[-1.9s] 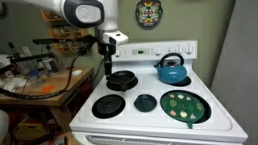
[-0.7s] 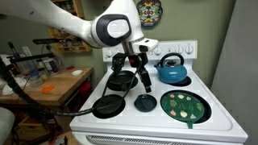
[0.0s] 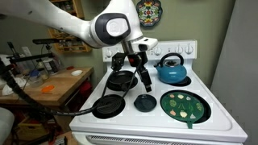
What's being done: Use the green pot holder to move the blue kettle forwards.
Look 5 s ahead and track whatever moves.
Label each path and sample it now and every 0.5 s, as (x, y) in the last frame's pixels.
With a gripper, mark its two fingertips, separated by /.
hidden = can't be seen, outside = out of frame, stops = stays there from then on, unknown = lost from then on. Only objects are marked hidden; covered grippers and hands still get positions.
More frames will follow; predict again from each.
gripper: (150, 91)/(144, 82) (179, 99)/(169, 89) (188, 107)/(176, 96) (183, 107)/(172, 97) (181, 107)/(171, 98) (180, 104)/(175, 100) (184, 105)/(180, 102) (191, 109)/(179, 99) (189, 110)/(176, 101) (187, 109)/(179, 103) (186, 108)/(185, 107)

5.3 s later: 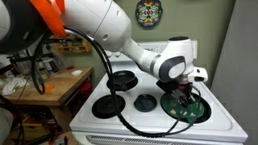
green leaf-patterned pot holder: (183, 106) (184, 106) (184, 106) (184, 106) (184, 106) (184, 105) (183, 100) (185, 94) (192, 85) (200, 70) (200, 59)
gripper: (185, 107)/(185, 106) (189, 106)/(186, 103) (188, 118)/(178, 106) (186, 127)/(179, 110) (184, 122)/(182, 112) (183, 118)/(183, 118) (183, 115)/(183, 114) (184, 100)/(184, 100) (193, 81)/(193, 81) (197, 61)/(197, 61) (197, 53)/(197, 53)

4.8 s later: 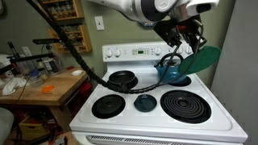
green leaf-patterned pot holder: (200, 60) (200, 57) (191, 39) (184, 30) (176, 41) (175, 47) (175, 50) (176, 51) stops
gripper: (197, 53)/(197, 53) (197, 50)/(196, 49) (185, 24)/(184, 24) (180, 22)/(180, 22) (176, 35)/(175, 34) (176, 43)/(176, 42) (177, 51)/(176, 51) (178, 55)/(178, 55) (177, 52)/(177, 52) (177, 59)/(177, 58) (178, 55)/(177, 55)

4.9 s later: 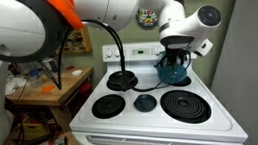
gripper: (178, 56)/(177, 55) (178, 58)/(177, 53) (180, 60)/(177, 49) (180, 57)/(175, 45) (178, 55)/(173, 44) (174, 51)/(168, 42) (178, 52)/(170, 44) (177, 50)/(168, 44) (179, 54)/(169, 49) (180, 58)/(170, 52) (180, 54)/(170, 49)

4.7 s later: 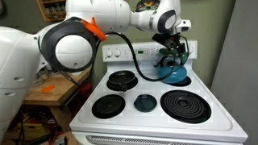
gripper: (180, 56)/(170, 51) (180, 52)/(169, 48) (182, 55)/(171, 51) (181, 57)/(171, 52) (179, 59)/(171, 55) (177, 59)/(173, 57) (174, 61)/(174, 61) (175, 61)/(175, 61) (177, 60)/(177, 60) (176, 58)/(176, 58) (177, 58)/(177, 58)

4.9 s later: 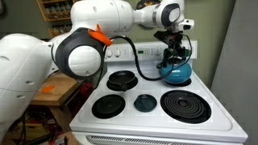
green leaf-patterned pot holder: (177, 53) (178, 58) (179, 63) (180, 67) (181, 71) (184, 74) (191, 75) (194, 74) (195, 75) (195, 80) (194, 82)
blue kettle: (175, 70) (176, 75) (176, 80) (177, 85) (178, 89) (179, 93) (183, 94) stops
gripper: (177, 57)/(177, 57) (178, 62)/(178, 62) (178, 67)/(178, 67) (179, 71)/(179, 71) (179, 75)/(179, 75) (183, 79)/(183, 79) (189, 81)/(187, 78) (196, 77)/(188, 69) (195, 74)/(185, 66) (194, 73)/(183, 66) (195, 67)/(185, 60)

